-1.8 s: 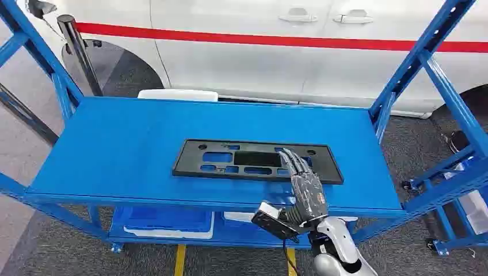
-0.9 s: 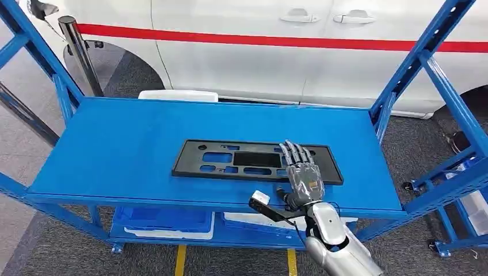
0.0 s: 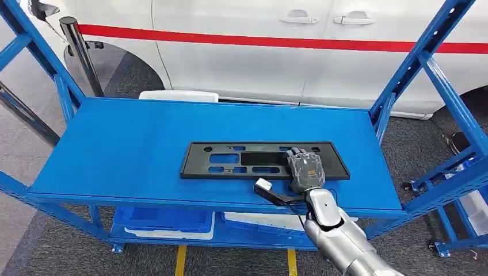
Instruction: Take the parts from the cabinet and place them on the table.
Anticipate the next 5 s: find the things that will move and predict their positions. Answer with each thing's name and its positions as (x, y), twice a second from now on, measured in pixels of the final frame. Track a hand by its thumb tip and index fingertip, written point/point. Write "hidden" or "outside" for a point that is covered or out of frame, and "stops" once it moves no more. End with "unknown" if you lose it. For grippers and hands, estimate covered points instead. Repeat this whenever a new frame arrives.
black plastic license plate holder: (265, 160) (264, 162) (266, 144) (323, 136) (368, 144) (303, 184) (287, 201) (317, 194) (334, 185) (305, 169) (301, 170)
five-fingered robot hand: (289, 169)/(287, 152) (290, 173)/(286, 156) (308, 167)/(309, 139) (366, 174)/(373, 139) (413, 189)/(421, 150) (364, 207)/(361, 167) (356, 223)/(348, 181) (379, 225)/(374, 183) (390, 223)/(387, 182) (358, 209)/(355, 172) (356, 210)/(349, 172)

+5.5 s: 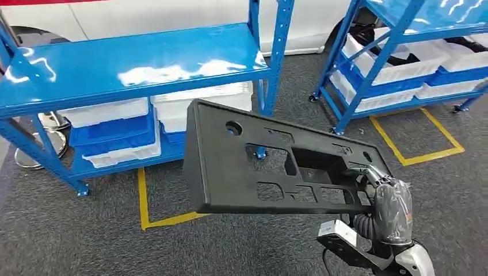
black plastic license plate holder: (295, 168) (295, 168) (277, 165) (255, 162) (282, 177) (299, 183) (307, 182) (322, 184) (343, 188) (347, 188) (347, 186)
five-fingered robot hand: (355, 208)/(346, 172) (356, 212)/(345, 176) (340, 211)/(328, 175) (319, 210)/(307, 173) (345, 231)/(332, 192) (362, 240)/(348, 200) (370, 238)/(355, 198) (379, 236)/(366, 197) (392, 237)/(380, 198) stops

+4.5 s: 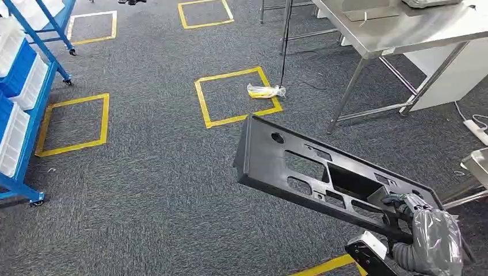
black plastic license plate holder: (347, 188) (347, 186) (348, 184) (350, 181) (353, 179) (353, 178) (356, 176) (363, 174) (368, 174) stops
five-fingered robot hand: (394, 239)/(384, 200) (394, 237)/(383, 198) (394, 234)/(383, 196) (396, 233)/(385, 194) (398, 231)/(387, 192) (398, 230)/(388, 190) (400, 227)/(391, 188) (403, 225)/(397, 185) stops

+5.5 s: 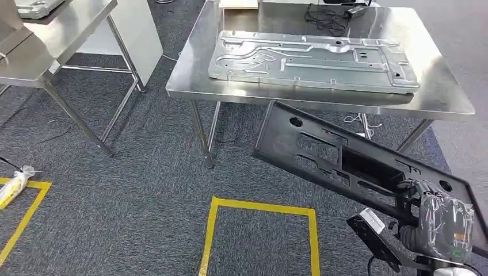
black plastic license plate holder: (368, 174) (368, 175) (368, 176) (368, 173) (377, 165) (385, 158) (392, 143) (367, 123) (315, 107) (272, 111) (260, 119)
five-fingered robot hand: (402, 223)/(397, 185) (399, 220)/(395, 185) (397, 217)/(393, 185) (396, 214)/(393, 182) (400, 203)/(399, 172) (404, 192)/(406, 163) (403, 170)/(409, 143) (376, 144)/(381, 120) (329, 126)/(332, 101) (298, 128)/(301, 95) (291, 135)/(302, 98)

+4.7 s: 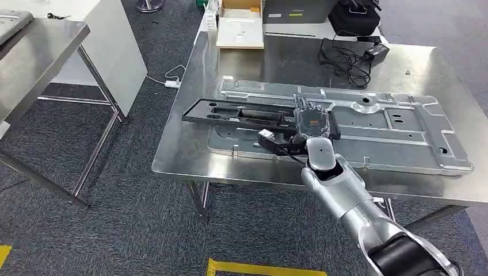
black plastic license plate holder: (261, 118) (260, 120) (259, 120) (256, 120) (256, 110) (259, 99) (266, 94) (280, 94) (296, 94) (343, 111) (389, 129)
five-fingered robot hand: (294, 134)/(297, 98) (290, 135)/(306, 98) (268, 120)/(298, 67) (224, 161)/(249, 90) (229, 223)/(242, 160) outside outside outside outside outside outside

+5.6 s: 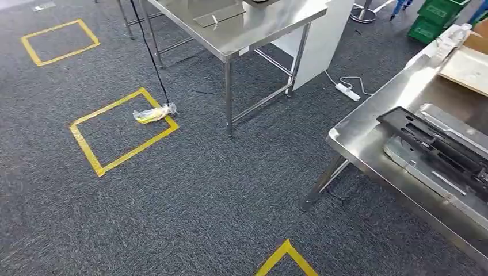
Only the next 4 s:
black plastic license plate holder: (444, 151) (464, 166) hidden hidden hidden hidden hidden hidden hidden

